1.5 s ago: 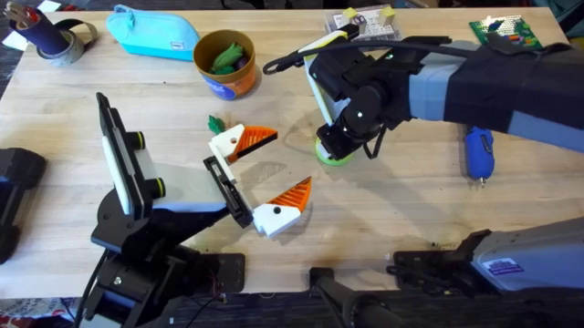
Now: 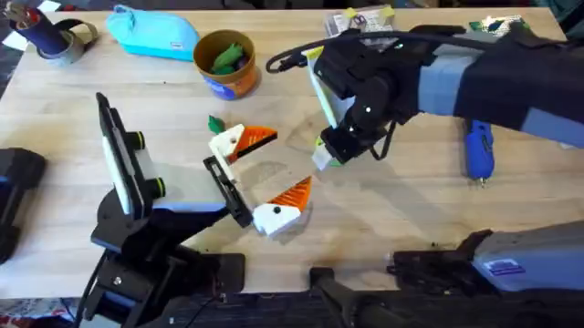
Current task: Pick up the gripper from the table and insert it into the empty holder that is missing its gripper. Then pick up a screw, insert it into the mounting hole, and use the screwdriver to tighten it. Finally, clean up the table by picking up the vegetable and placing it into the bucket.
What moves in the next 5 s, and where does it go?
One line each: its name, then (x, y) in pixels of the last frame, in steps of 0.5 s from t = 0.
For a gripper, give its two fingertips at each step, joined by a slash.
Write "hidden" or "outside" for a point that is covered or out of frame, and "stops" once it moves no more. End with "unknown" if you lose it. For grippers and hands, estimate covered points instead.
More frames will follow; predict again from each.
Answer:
robot's left gripper: (280, 136)/(311, 178) (280, 136)/(311, 178) (280, 136)/(311, 178) (280, 136)/(311, 178) (280, 136)/(311, 178) (287, 144)/(314, 189) (293, 150)/(317, 199) stops
robot's right gripper: (327, 163)/(344, 152) (329, 157)/(336, 153) (331, 157)/(332, 156) (331, 157)/(331, 157) (333, 119)/(333, 119) (281, 115)/(281, 115) (255, 134)/(255, 134) (252, 140)/(252, 140) (248, 143)/(248, 143) (250, 153)/(250, 153) (253, 152)/(253, 152)

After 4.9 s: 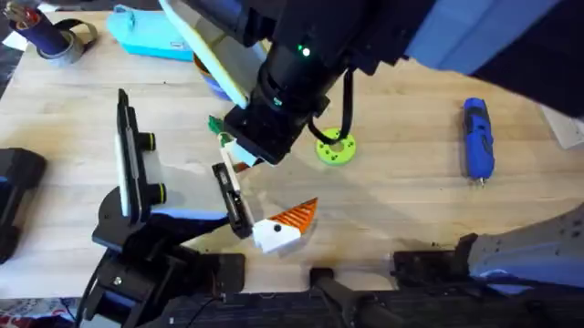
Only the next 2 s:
robot's right gripper: (253, 152)/(253, 152) (250, 151)/(250, 151) (242, 141)/(242, 141) (246, 145)/(246, 145) (245, 146)/(245, 146)

